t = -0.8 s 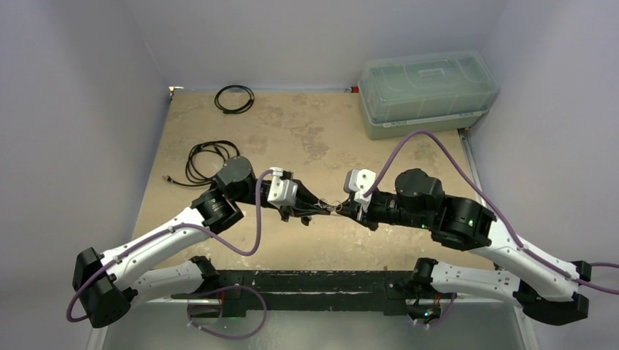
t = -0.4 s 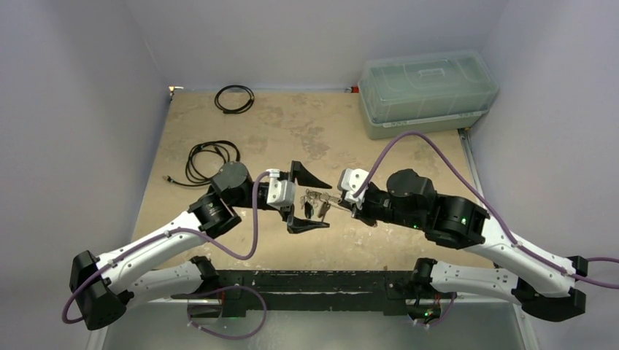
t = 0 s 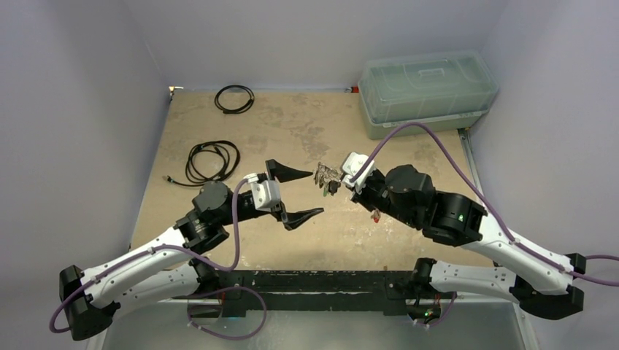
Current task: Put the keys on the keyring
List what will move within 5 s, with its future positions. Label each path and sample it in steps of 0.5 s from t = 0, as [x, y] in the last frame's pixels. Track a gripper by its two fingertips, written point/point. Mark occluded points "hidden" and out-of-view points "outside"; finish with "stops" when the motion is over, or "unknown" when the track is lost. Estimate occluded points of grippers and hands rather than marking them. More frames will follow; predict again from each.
large metal keyring with tagged keys: [344, 188] [342, 185] [340, 184] [339, 184] [329, 190] [316, 193] [311, 195] [309, 198] [309, 214] stops
robot's left gripper: [314, 174]/[323, 207] [324, 177]/[332, 199] [330, 179]/[336, 193] [334, 187]/[335, 189] [319, 182]/[320, 183] [305, 179]/[306, 180] [300, 182]/[301, 184] [301, 191]/[302, 193] [296, 209]/[297, 210] [298, 210]/[299, 211] [301, 203]/[302, 204]
robot's right gripper: [347, 180]/[347, 179] [344, 177]/[344, 176] [341, 179]/[341, 179] [339, 180]/[340, 180] [328, 188]/[328, 188] [316, 194]/[319, 190] [309, 212]/[324, 192] [322, 202]/[345, 183] [330, 197]/[355, 180] stops

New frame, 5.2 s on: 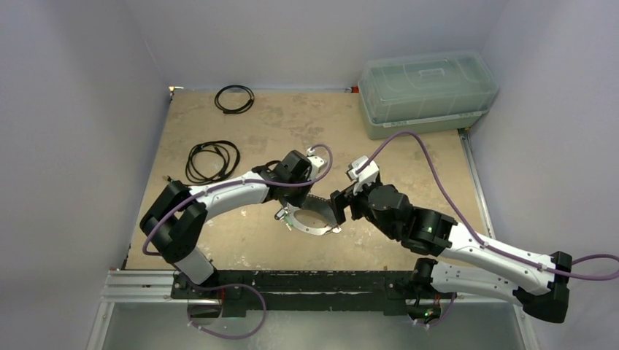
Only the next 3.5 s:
robot's left gripper: [302, 200]/[303, 201] [298, 180]/[310, 188] [274, 152]/[292, 157] [232, 135]/[265, 130] [191, 150]/[227, 144] [199, 157]/[235, 155] stops
robot's right gripper: [328, 199]/[354, 182] [328, 200]/[353, 183] [330, 197]/[356, 182] [335, 187]/[363, 173] [337, 179]/[366, 169] [330, 178]/[358, 169] [323, 176]/[351, 165] [314, 180]/[342, 166]

